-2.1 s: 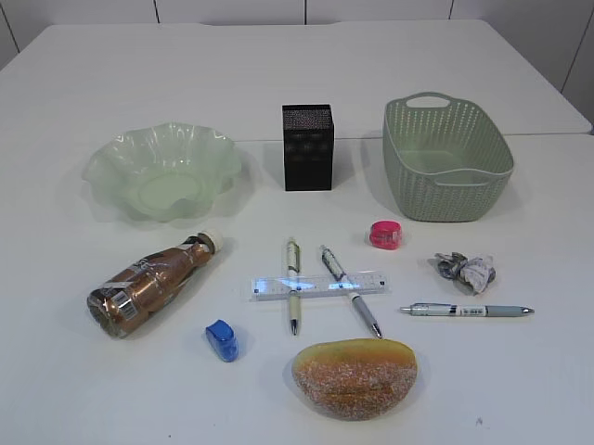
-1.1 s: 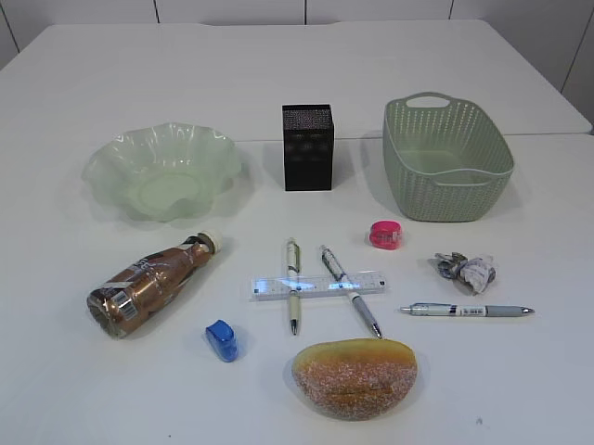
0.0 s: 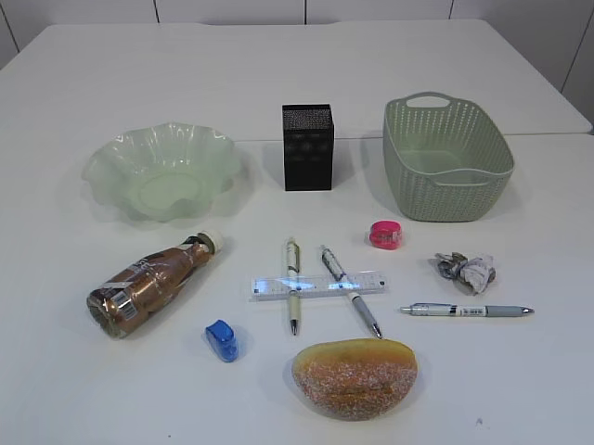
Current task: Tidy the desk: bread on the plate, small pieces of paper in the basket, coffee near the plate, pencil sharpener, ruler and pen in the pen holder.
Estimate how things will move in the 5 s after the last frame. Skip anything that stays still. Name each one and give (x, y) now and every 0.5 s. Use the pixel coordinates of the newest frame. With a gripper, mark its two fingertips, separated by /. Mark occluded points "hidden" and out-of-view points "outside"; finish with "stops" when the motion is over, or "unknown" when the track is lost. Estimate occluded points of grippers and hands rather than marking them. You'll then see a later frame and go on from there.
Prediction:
robot's right gripper: outside outside outside outside outside (580, 147)/outside (539, 150)/(581, 135) (520, 162)/(559, 147) (512, 160)/(551, 146) (512, 160)/(551, 146) (514, 167)/(552, 153)

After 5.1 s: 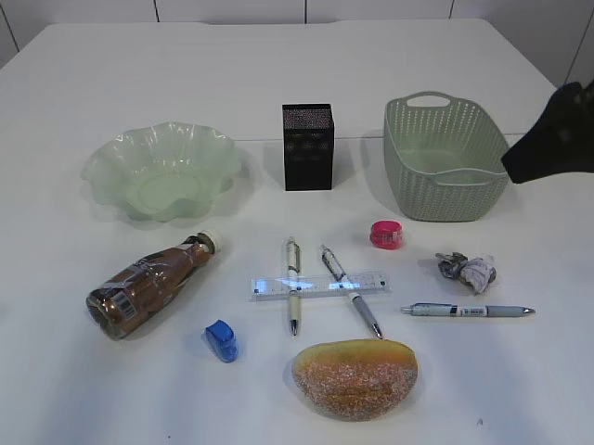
robot's left gripper: outside outside outside outside (42, 217)/(59, 241) (161, 253)/(169, 292) (255, 304)/(255, 367) (306, 316)/(307, 375) (335, 340)/(339, 396) (338, 340)/(342, 392) (337, 346)/(342, 397)
robot's right gripper: (515, 173)/(552, 158) (507, 219)/(527, 192) (501, 251)/(507, 211) (501, 251)/(507, 212) (492, 173)/(524, 149) (547, 167)/outside (583, 168)/outside (591, 162)/outside stops

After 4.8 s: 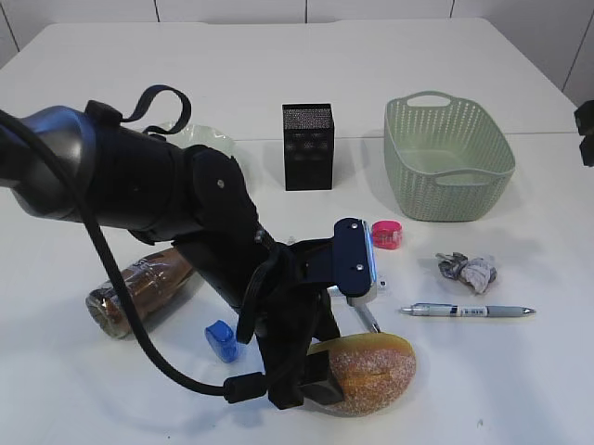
sugared bread roll: (355, 375) (359, 373) (387, 320) (343, 210) (257, 122) (193, 85) (178, 124) (168, 162) (165, 173) (164, 180) (164, 180)
robot's left gripper: (338, 340)/(343, 391) (339, 352)/(345, 392) (363, 313)/(371, 342) (327, 199)/(342, 219) (230, 124)/(250, 130) (173, 73)/(196, 72) (161, 131)/(182, 129) (154, 166)/(174, 164) (148, 178)/(173, 175) (139, 170)/(177, 166) (132, 85)/(173, 85)

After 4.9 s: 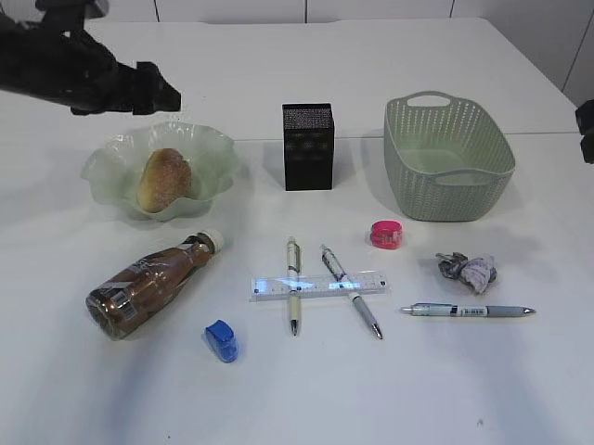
white crumpled paper: (477, 273) (477, 273) (477, 273) (477, 273) (477, 273) (477, 273) (477, 273) (477, 273) (474, 270) (484, 204) (480, 108)
robot's left gripper: (132, 95)/(173, 92) (120, 91)/(157, 100) (62, 167)/(96, 178) (33, 208)/(68, 217) outside/(22, 241) outside stops
robot's right gripper: (592, 158)/outside (587, 168)/outside (555, 182)/outside (528, 209)/(567, 199) (503, 251)/(539, 243) (480, 273)/(517, 268) (471, 279)/(508, 275) (467, 288)/(498, 286) (481, 290)/(483, 290) (492, 238)/(494, 238) (488, 127)/(490, 127)

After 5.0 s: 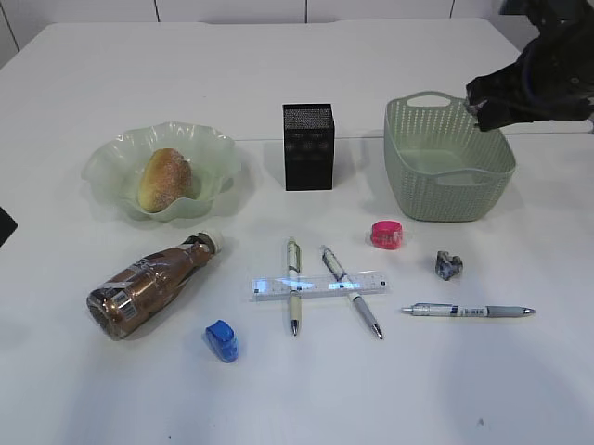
white crumpled paper: (480, 108) (464, 145) (431, 173) hidden hidden hidden hidden hidden hidden hidden hidden
robot's right gripper: (488, 127)/(490, 127) (468, 133)/(473, 133) (447, 139)/(484, 141) (436, 137)/(473, 140) (464, 192)/(501, 191) (440, 230)/(471, 225) (441, 240)/(473, 232) (440, 255)/(473, 248) (445, 248)/(479, 241) (459, 255)/(496, 249) (463, 244)/(501, 237)

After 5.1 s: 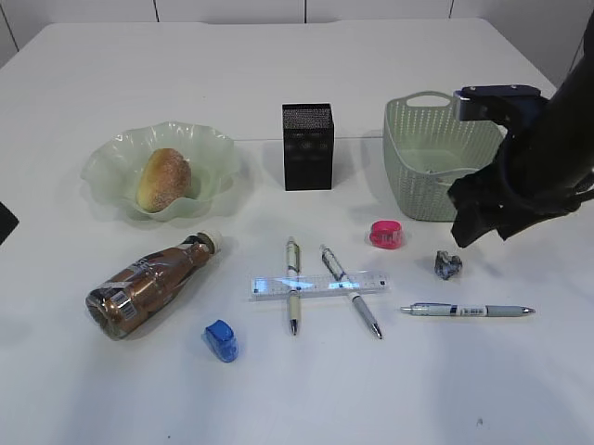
small grey crumpled paper: (448, 265) (448, 265) (448, 265) (448, 265) (450, 261) (452, 257) (454, 233) (459, 149) (454, 114) hidden hidden
robot's right gripper: (460, 243)/(498, 237) (445, 242)/(482, 237) (436, 259)/(470, 254) (433, 255)/(467, 249) (431, 268)/(464, 262) (440, 266)/(452, 264) (454, 230)/(455, 229) (469, 126)/(471, 126) (451, 114)/(452, 114) (439, 113)/(478, 108) (451, 106)/(489, 100)

